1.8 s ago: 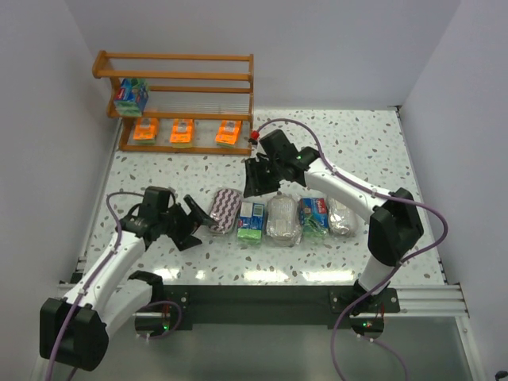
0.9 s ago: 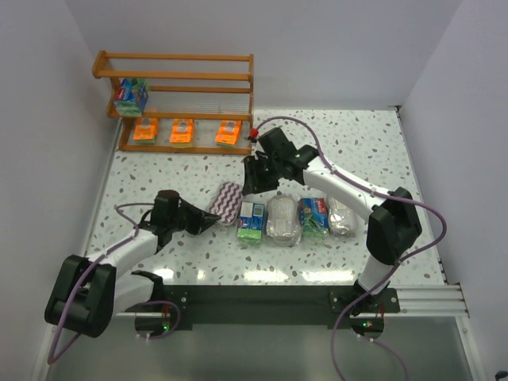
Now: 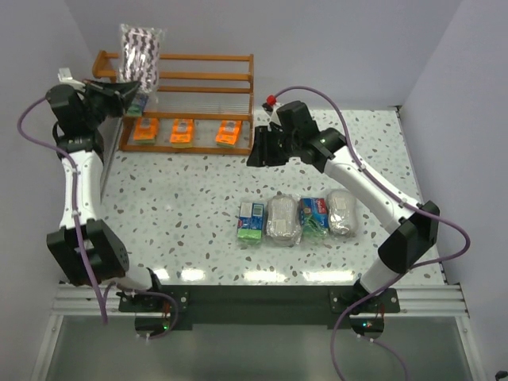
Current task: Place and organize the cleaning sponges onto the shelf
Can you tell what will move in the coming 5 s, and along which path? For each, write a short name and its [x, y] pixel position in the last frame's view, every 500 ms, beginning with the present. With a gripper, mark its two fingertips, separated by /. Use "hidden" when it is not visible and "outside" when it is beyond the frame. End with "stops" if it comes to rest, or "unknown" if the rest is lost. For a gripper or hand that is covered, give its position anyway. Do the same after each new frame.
purple zigzag sponge pack: [141, 58] [134, 55] [128, 51] [124, 50] [126, 52] stops
blue and green sponge pack: [251, 221] [251, 221] [251, 221] [251, 221] [251, 221] [251, 221] [248, 221] [237, 220] [213, 207] [201, 199] [201, 191]
robot's left gripper: [138, 83]/[138, 83] [118, 61]/[118, 61] [119, 66]/[119, 66] [121, 72]/[117, 61] [121, 76]/[114, 58] [161, 138]/[164, 120] [183, 178]/[194, 164] [182, 197]/[196, 184] [181, 212]/[195, 198] [181, 218]/[195, 203] [189, 209]/[192, 204]
robot's right gripper: [248, 163]/[258, 162] [254, 170]/[264, 169] [254, 169]/[264, 168] [254, 169]/[265, 168] [255, 169]/[266, 168] [255, 192]/[265, 191] [256, 223]/[266, 221] [242, 222]/[251, 222] [215, 208]/[223, 210] [206, 199]/[214, 204] [224, 194]/[234, 197]

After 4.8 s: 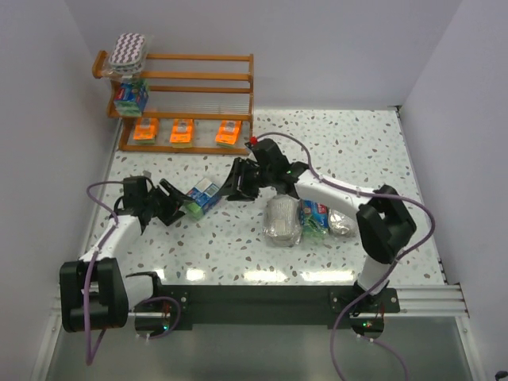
blue and green sponge pack: [202, 198] [200, 175] [198, 149] [187, 109] [184, 100] [187, 106] [179, 103] [172, 97] stops
zigzag sponge pack with silver back: [283, 220] [283, 220] [283, 220] [283, 220] [283, 220] [283, 220] [283, 220] [283, 220] [283, 220] [283, 220] [272, 218]
robot's left gripper: [184, 213]/[193, 200] [191, 204]/[191, 204] [186, 165]/[186, 165] [172, 112]/[172, 112] [173, 113]/[173, 113] [175, 117]/[175, 117] [169, 114]/[169, 114] [165, 105]/[165, 105] [168, 107]/[166, 92] [171, 113]/[169, 92] [183, 169]/[189, 153]
robot's right gripper: [218, 194]/[228, 199] [236, 195]/[245, 198] [250, 183]/[259, 186] [257, 178]/[267, 181] [261, 177]/[271, 180] [261, 177]/[271, 180] [261, 178]/[271, 181] [262, 178]/[271, 181] [261, 178]/[271, 181] [274, 188]/[287, 190] [282, 221]/[294, 222]

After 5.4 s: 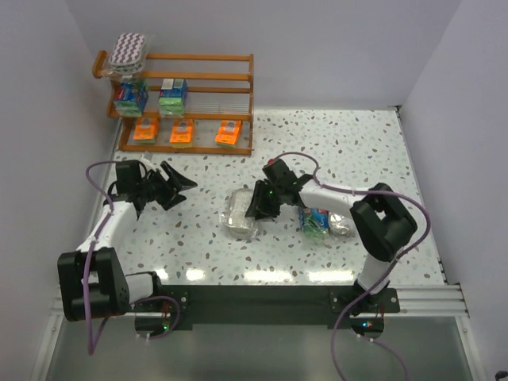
zigzag sponge pack with silver back: [241, 213] [222, 206] [208, 202] [211, 195] [232, 184] [253, 173] [262, 169] [262, 174] [250, 203] [244, 216] [242, 218]
robot's left gripper: [185, 197]/[195, 184] [178, 205]/[190, 191] [176, 204]/[188, 192] [179, 200]/[192, 191] [192, 196]/[202, 191] [191, 183]/[202, 177] [188, 180]/[198, 173] [185, 182]/[195, 175] [179, 188]/[189, 180] [184, 199]/[193, 191] [206, 217]/[215, 206]
robot's right gripper: [247, 215]/[255, 217] [207, 204]/[213, 209] [217, 207]/[227, 211] [220, 208]/[237, 213] [215, 199]/[225, 203] [250, 188]/[251, 188] [292, 173]/[293, 172] [269, 193]/[270, 192] [239, 231]/[246, 221] [216, 247]/[233, 227] [239, 201]/[263, 197]

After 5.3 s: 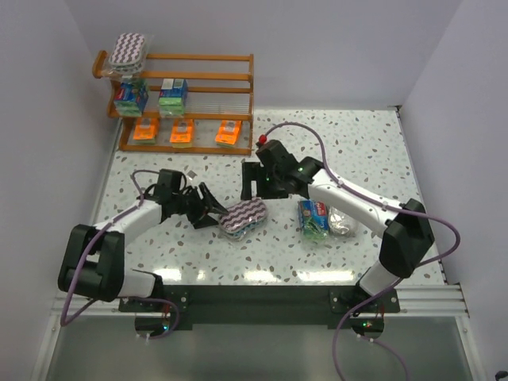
zigzag sponge pack with silver back: [243, 217] [246, 215] [249, 213] [249, 213] [254, 211] [249, 183] [224, 99] [199, 55] [175, 46] [168, 49] [170, 54]
robot's left gripper: [218, 222]/[227, 212] [224, 217]/[224, 217] [223, 210]/[227, 206] [221, 219]/[233, 208] [236, 219]/[238, 218] [234, 197]/[234, 197] [208, 104]/[208, 104] [168, 61]/[168, 61] [163, 65]/[163, 63] [160, 69]/[160, 62] [164, 80]/[163, 68]
robot's right gripper: [242, 197]/[266, 196] [254, 189]/[277, 191] [258, 188]/[282, 190] [259, 187]/[282, 190] [262, 188]/[285, 191] [269, 182]/[291, 186] [279, 174]/[301, 180] [278, 175]/[300, 181] stops

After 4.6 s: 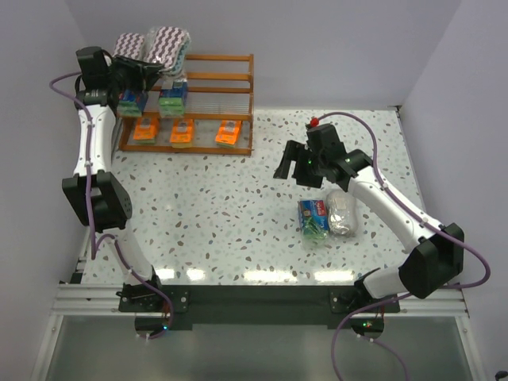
blue and green sponge pack with red logo: [314, 220] [314, 220] [314, 220] [314, 220] [314, 220] [269, 214] [211, 206] [202, 203] [202, 202] [201, 189] [198, 181]
robot's left gripper: [161, 72]/[161, 65] [163, 80]/[162, 66] [157, 68]/[153, 44] [163, 91]/[163, 69] [213, 160]/[222, 149] [211, 190]/[223, 181] [203, 200]/[218, 191] [192, 215]/[208, 204] [201, 233]/[212, 215] [195, 212]/[203, 193] [185, 201]/[194, 183]
robot's right gripper: [275, 175]/[297, 181] [276, 175]/[297, 181] [276, 174]/[298, 180] [286, 180]/[309, 185] [302, 216]/[325, 219] [281, 213]/[301, 217] [214, 187]/[225, 200] [220, 185]/[232, 196] [236, 193]/[252, 202] [239, 193]/[255, 201] [241, 192]/[257, 200]

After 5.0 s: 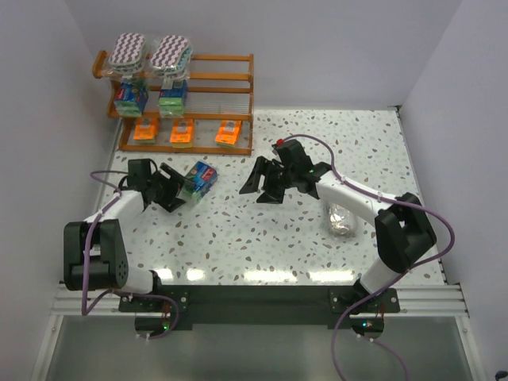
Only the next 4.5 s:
blue and green sponge pack with red logo: [198, 181] [198, 179] [198, 162] [201, 134] [209, 115] [217, 98] stops
robot's left gripper: [185, 200]/[194, 183] [188, 188]/[190, 185] [191, 184]/[191, 184] [192, 142]/[192, 142] [202, 116]/[202, 116] [212, 106]/[212, 106] [220, 106]/[221, 94] [222, 113]/[224, 96] [221, 115]/[224, 98] [208, 138]/[216, 127]
robot's right gripper: [241, 192]/[257, 200] [242, 192]/[257, 199] [243, 190]/[258, 198] [249, 183]/[264, 191] [254, 180]/[268, 188] [256, 179]/[271, 188] [260, 178]/[276, 187] [275, 182]/[295, 191] [319, 188]/[343, 198] [333, 205]/[353, 214]

